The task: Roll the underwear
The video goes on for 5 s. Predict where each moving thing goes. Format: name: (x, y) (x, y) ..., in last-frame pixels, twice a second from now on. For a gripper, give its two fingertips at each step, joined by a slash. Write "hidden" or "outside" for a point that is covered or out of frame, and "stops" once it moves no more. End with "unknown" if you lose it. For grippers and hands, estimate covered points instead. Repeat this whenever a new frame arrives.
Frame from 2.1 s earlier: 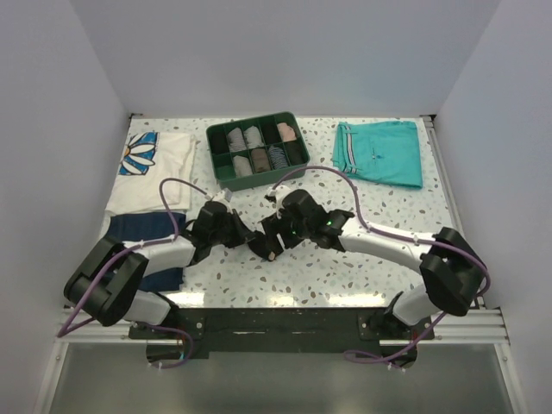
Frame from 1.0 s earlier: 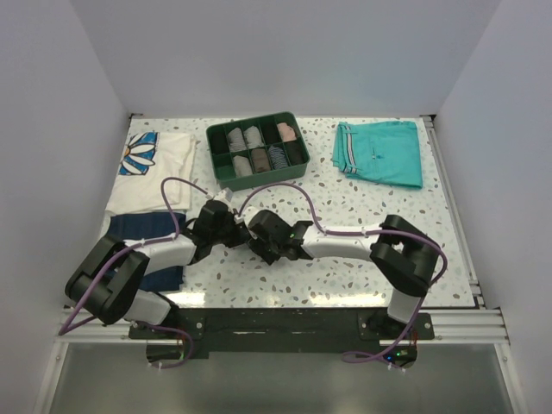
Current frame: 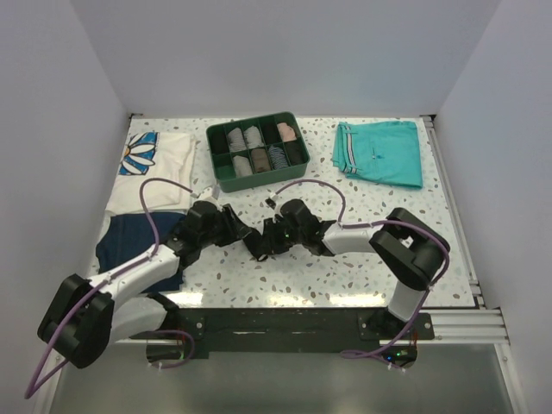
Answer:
black underwear: (257, 244) (256, 245) (256, 246) (256, 247) (255, 248) (252, 251) (248, 253) (248, 251) hidden hidden hidden
robot's left gripper: (239, 233)/(250, 229) (237, 246)/(251, 241) (239, 245)/(256, 236) (247, 241)/(254, 236) (246, 239)/(252, 236) (247, 237)/(252, 235) (252, 237)/(257, 234) (251, 236)/(256, 233) (247, 236)/(252, 232) (230, 232)/(242, 224) (211, 220)/(227, 212)
robot's right gripper: (257, 252)/(259, 251) (255, 253)/(258, 252) (256, 253)/(258, 252) (255, 255)/(258, 254) (257, 263)/(269, 255) (255, 259)/(268, 244) (247, 257)/(260, 243) (250, 253)/(262, 243) (254, 248)/(257, 246) (252, 249)/(254, 248) (271, 249)/(273, 248)

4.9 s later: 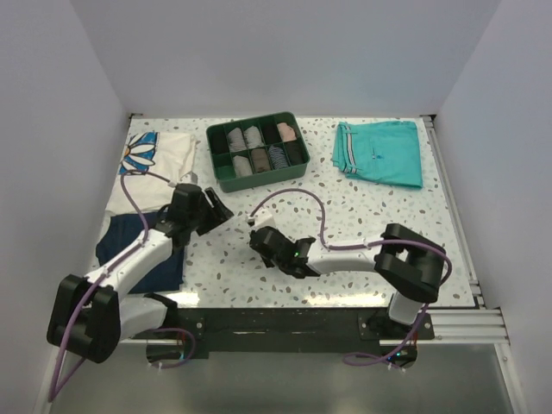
black underwear: hidden (265, 222) (241, 183) hidden hidden hidden hidden (225, 170) (227, 174) (230, 178) (233, 183)
robot's left gripper: (216, 222)/(231, 214) (201, 216)/(218, 207) (184, 217)/(201, 207) (183, 220)/(199, 211) (185, 222)/(201, 213) (186, 221)/(201, 211) (186, 222)/(202, 213) stops
robot's right gripper: (265, 251)/(267, 249) (276, 229)/(278, 228) (249, 183)/(252, 182) (237, 161)/(240, 160) (240, 161)/(242, 160) (232, 164)/(235, 162) (223, 169)/(225, 168) (221, 174)/(224, 173) (231, 183)/(234, 182) (233, 187)/(236, 186) (235, 193)/(238, 192)

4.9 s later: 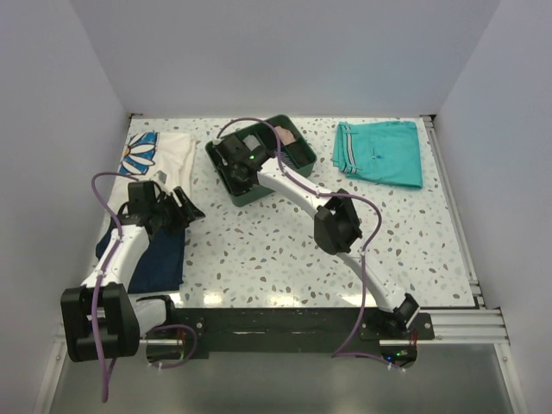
robot's left gripper: (189, 224)/(203, 215) (189, 223)/(203, 214) (189, 223)/(203, 213) (188, 224)/(202, 215) (188, 224)/(202, 215) (189, 216)/(204, 207) (188, 206)/(211, 199) (204, 164)/(237, 164) (216, 179)/(250, 182) (244, 216)/(271, 221) (226, 196)/(252, 199)
robot's right gripper: (235, 192)/(237, 191) (224, 189)/(246, 178) (226, 180)/(229, 178) (223, 185)/(224, 185) (220, 184)/(228, 181) (262, 163)/(290, 153) (347, 193)/(378, 193) (353, 201)/(384, 202) (351, 216)/(380, 218) (347, 221)/(376, 224) (353, 220)/(382, 223)

